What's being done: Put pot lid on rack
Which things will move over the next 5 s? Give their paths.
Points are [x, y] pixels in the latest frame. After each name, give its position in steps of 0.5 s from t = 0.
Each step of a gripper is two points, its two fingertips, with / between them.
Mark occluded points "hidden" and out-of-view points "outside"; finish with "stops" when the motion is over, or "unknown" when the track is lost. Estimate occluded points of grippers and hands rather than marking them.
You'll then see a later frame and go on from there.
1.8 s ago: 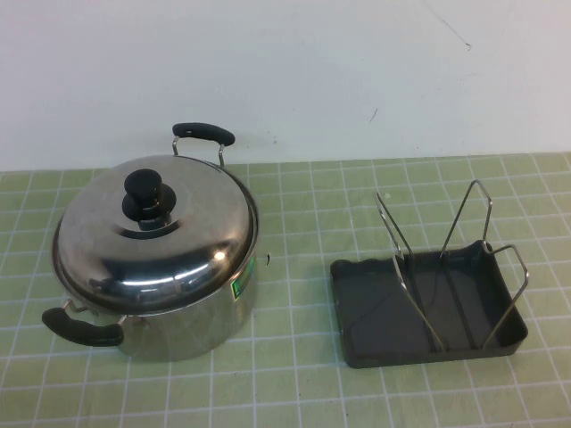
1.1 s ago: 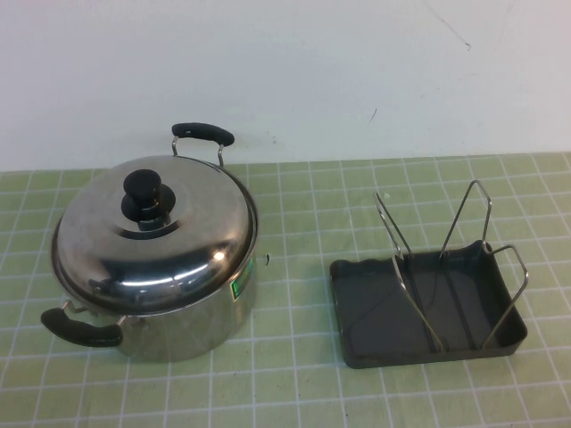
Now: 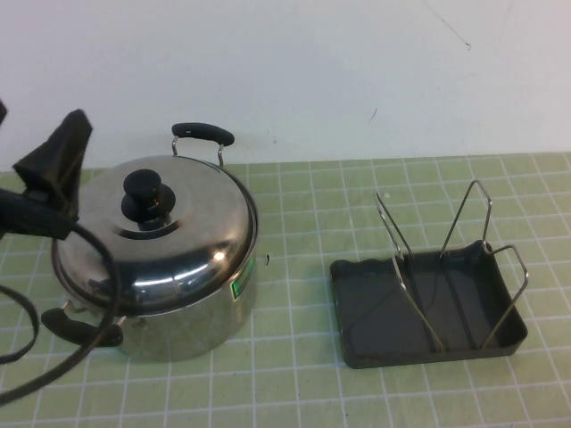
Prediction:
steel pot lid with black knob: [153, 233] [153, 233] [153, 233] [152, 231] [199, 221] [249, 231] [289, 234] [302, 237] [304, 244] [342, 205] [373, 126]
robot's left gripper: [11, 96]/[82, 110] [111, 140]/[155, 151] [171, 150]/[213, 169] [166, 147]/[190, 153] [186, 97]/[207, 105] [263, 125]/[278, 128] [262, 98]/[280, 101] [303, 124]/[322, 136] [303, 125]/[323, 137] [296, 117]/[319, 130] [230, 95]/[250, 105]
robot's right gripper: outside outside outside outside outside outside outside [465, 277]/[464, 282] [374, 218]/[378, 228] [349, 184]/[351, 185] [358, 110]/[359, 110]

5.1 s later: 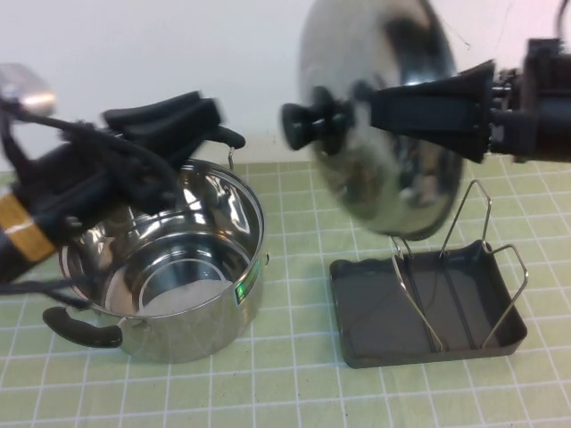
steel pot lid with black knob: [379, 109] [430, 162] [431, 193] [429, 240] [443, 242] stops
robot's left gripper: [200, 101]/[209, 105] [178, 164]/[178, 164] [187, 192]/[188, 192] [188, 192]/[188, 192] [67, 139]/[67, 139] outside [25, 354]/[25, 354] [70, 382]/[71, 382] stops
robot's right gripper: [380, 107]/[383, 105] [402, 177]/[406, 175] [406, 202]/[410, 199] [401, 208]/[420, 196] [562, 120]/outside outside outside outside outside outside outside

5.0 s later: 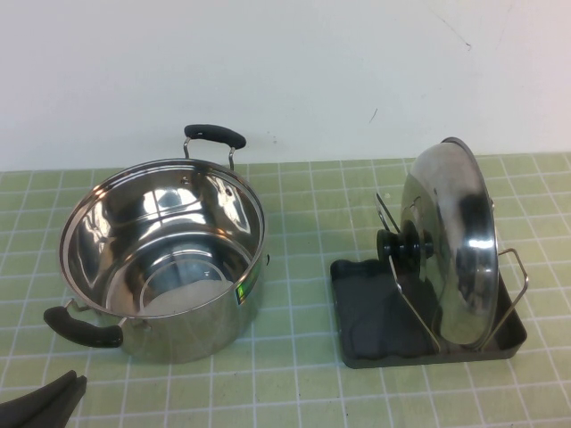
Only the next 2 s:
robot's left gripper: [73, 384]/[73, 384] [74, 384]/[74, 384] [64, 369]/[64, 369] outside outside

